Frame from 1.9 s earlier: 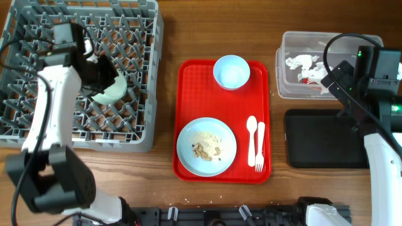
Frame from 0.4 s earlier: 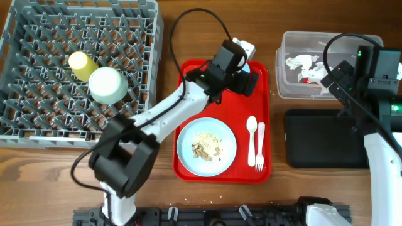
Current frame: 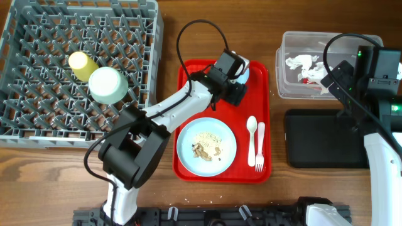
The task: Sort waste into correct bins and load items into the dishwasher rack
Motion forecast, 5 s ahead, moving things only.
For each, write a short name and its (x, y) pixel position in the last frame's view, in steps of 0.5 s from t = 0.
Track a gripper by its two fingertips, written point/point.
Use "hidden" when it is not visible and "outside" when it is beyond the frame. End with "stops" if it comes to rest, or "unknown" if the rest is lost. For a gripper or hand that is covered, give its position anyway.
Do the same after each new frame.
small light blue bowl: (231, 72) (223, 77) hidden hidden (207, 77) (163, 47) (128, 27) (123, 31) (119, 35) (116, 43) (114, 50)
robot's left gripper: (223, 82)/(241, 93) (220, 94)/(234, 103) (222, 93)/(236, 101) (228, 98)/(229, 98) (228, 87)/(228, 87) (161, 26)/(161, 26) (135, 21)/(135, 21) (129, 24)/(129, 24) (120, 35)/(121, 33) (111, 51)/(114, 39) (100, 32)/(100, 32)

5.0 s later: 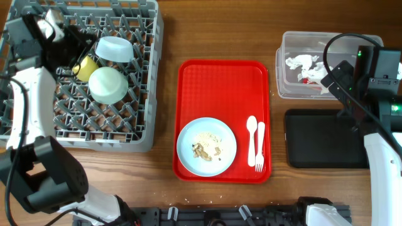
robot's left gripper: (98, 34)/(98, 34) (123, 28)/(123, 28) (108, 44)/(108, 44) (107, 50)/(107, 50) (101, 54)/(129, 40) (133, 94)/(159, 79) (99, 109)/(127, 88) (95, 109)/(123, 88) stops
robot's right gripper: (336, 76)/(366, 102) (336, 76)/(366, 102) (336, 76)/(366, 102) (336, 76)/(366, 102) (336, 76)/(366, 102) (336, 76)/(366, 102) (331, 69)/(359, 96) (260, 89)/(285, 102) (253, 118)/(266, 122) (247, 125)/(266, 129) (248, 132)/(262, 134)

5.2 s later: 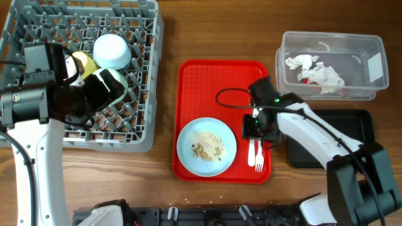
white plastic spoon: (252, 140) (252, 140) (251, 140) (237, 129) (205, 100) (173, 72) (146, 100) (140, 115) stops
robot's right gripper: (243, 136)/(257, 138) (244, 137)/(258, 139) (245, 138)/(256, 140) (249, 138)/(250, 138) (225, 104)/(227, 105) (172, 69)/(174, 70) (143, 99)/(144, 100) (137, 106)/(145, 108) (166, 84)/(184, 87) (262, 93)/(288, 101) (258, 137)/(273, 141)

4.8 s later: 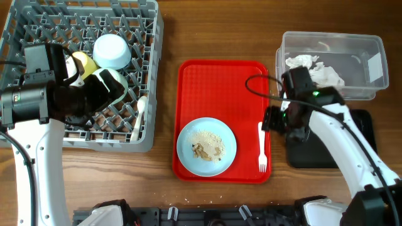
white plastic fork: (262, 147) (262, 147) (262, 147) (262, 147) (262, 147) (261, 147) (258, 146) (241, 142) (241, 142) (239, 140) (246, 138)
robot's right gripper: (263, 129)/(283, 134) (241, 139)/(265, 143) (233, 133)/(262, 136) (231, 136)/(260, 140) (237, 143)/(266, 147) (243, 143)/(264, 145) (249, 143)/(261, 145) (247, 134)/(248, 134) (240, 134)/(251, 136) (238, 133)/(241, 133) (251, 127)/(251, 127)

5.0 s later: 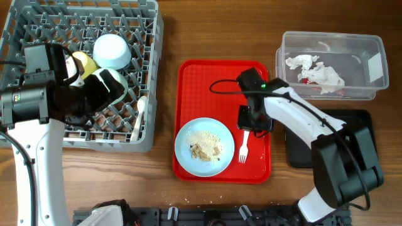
white plastic fork: (246, 138) (245, 139) (244, 140) (241, 115) (203, 77) (152, 83) (143, 93) stops
robot's right gripper: (250, 128)/(251, 128) (246, 134)/(255, 135) (238, 149)/(247, 151) (246, 151)/(247, 151) (196, 69)/(196, 69) (132, 105)/(138, 106) (150, 96)/(172, 99) (212, 114)/(244, 119) (226, 124)/(259, 128) (228, 142)/(242, 144) (229, 144)/(237, 146)

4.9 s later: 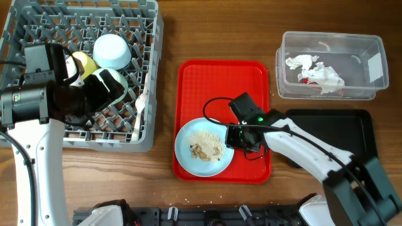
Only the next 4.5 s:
light blue plate with food scraps: (205, 147) (213, 146) (222, 144) (227, 144) (227, 144) (229, 144) (235, 145) (241, 146) (249, 147) (275, 137)
robot's right gripper: (228, 143)/(236, 145) (245, 144)/(250, 146) (238, 122)/(251, 125) (189, 128)/(216, 131) (188, 145)/(209, 146) (194, 151)/(202, 151) (203, 152)/(204, 152) (214, 149)/(214, 149) (222, 146)/(222, 146) (246, 130)/(246, 130)

